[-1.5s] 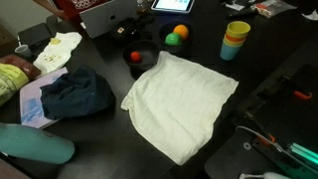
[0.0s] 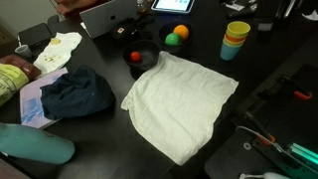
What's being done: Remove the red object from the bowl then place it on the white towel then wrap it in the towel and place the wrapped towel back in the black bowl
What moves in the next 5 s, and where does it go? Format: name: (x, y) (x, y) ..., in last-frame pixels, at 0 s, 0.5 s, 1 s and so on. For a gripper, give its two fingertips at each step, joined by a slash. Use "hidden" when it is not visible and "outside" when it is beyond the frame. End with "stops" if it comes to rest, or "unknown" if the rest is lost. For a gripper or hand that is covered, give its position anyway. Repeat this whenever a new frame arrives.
gripper: (301, 25)/(282, 37) (253, 54)/(235, 67) (221, 62)/(204, 77) (179, 54)/(161, 68) (161, 48)/(145, 59) (150, 41)/(137, 51) (152, 35)/(140, 45) (157, 39)/(145, 49) (159, 45)/(148, 55) (154, 47)/(143, 56) (151, 46)/(146, 52)

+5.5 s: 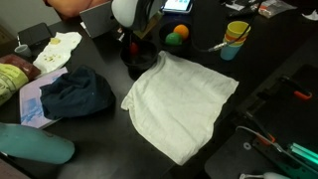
small red ball: (133, 48) (149, 22) (184, 38) (195, 74) (187, 84) (180, 90) stops
gripper: (150, 37)/(145, 43) (168, 10)/(162, 18) (203, 29)/(196, 37) (209, 64)/(202, 72) (197, 76)/(191, 84) (195, 72)/(185, 82) (213, 49)/(196, 62) (241, 53)/(221, 66) (251, 68)/(230, 77) (245, 75)/(227, 85) (244, 80)/(229, 89)

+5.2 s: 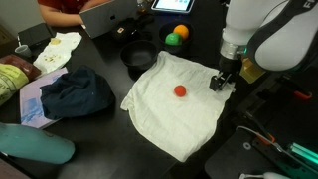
white towel: (178, 103) (174, 104) (171, 106) (168, 108) (165, 109) (163, 109) (177, 99) (177, 100) (178, 101) (178, 96) (178, 91)
gripper: (240, 81)/(230, 88) (223, 80)/(222, 81) (196, 74)/(195, 74) (172, 88)/(171, 89) (166, 93)/(161, 100) (160, 92)/(149, 110) (144, 92)/(132, 113) (149, 84)/(138, 101) (149, 87)/(144, 94) (159, 66)/(158, 67) (182, 49)/(182, 50)

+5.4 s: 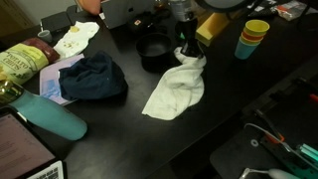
white towel: (178, 87) (176, 99) (177, 98) (177, 99) (177, 99) (177, 99) (176, 99) (175, 96) (181, 85) (194, 76) (203, 71)
gripper: (203, 57)/(202, 58) (213, 87)/(211, 88) (207, 73)/(197, 85) (196, 79)/(179, 100) (173, 98)/(156, 116) (171, 104)/(156, 121) (170, 111)/(161, 121) (164, 107)/(162, 108) (160, 83)/(160, 83) (171, 60)/(170, 60) (192, 40)/(191, 41)

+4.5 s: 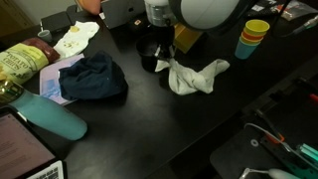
white towel: (194, 76) (202, 71) (208, 71) (212, 73) (214, 74) (214, 74) (215, 74) (215, 75) (215, 75) (210, 75) (196, 68)
gripper: (170, 61)/(170, 62) (190, 40)/(189, 41) (221, 44)/(220, 45) (236, 64)/(235, 65) (235, 63)/(226, 70) (231, 52)/(213, 68) (221, 66)/(200, 78) (214, 70)/(195, 82) (219, 74)/(203, 88) (211, 77)/(202, 85) (197, 75)/(195, 78)

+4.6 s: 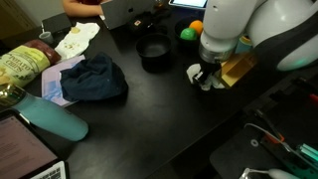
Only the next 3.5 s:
white towel: (209, 75) (192, 66) (173, 48) (158, 35) (157, 43) (159, 48) stops
gripper: (209, 78)/(202, 84) (194, 73)/(192, 75) (173, 43)/(171, 45) (160, 29)/(158, 32) (152, 38)/(151, 40) (153, 40)/(151, 42) (157, 39)/(152, 46) (169, 23)/(154, 39)

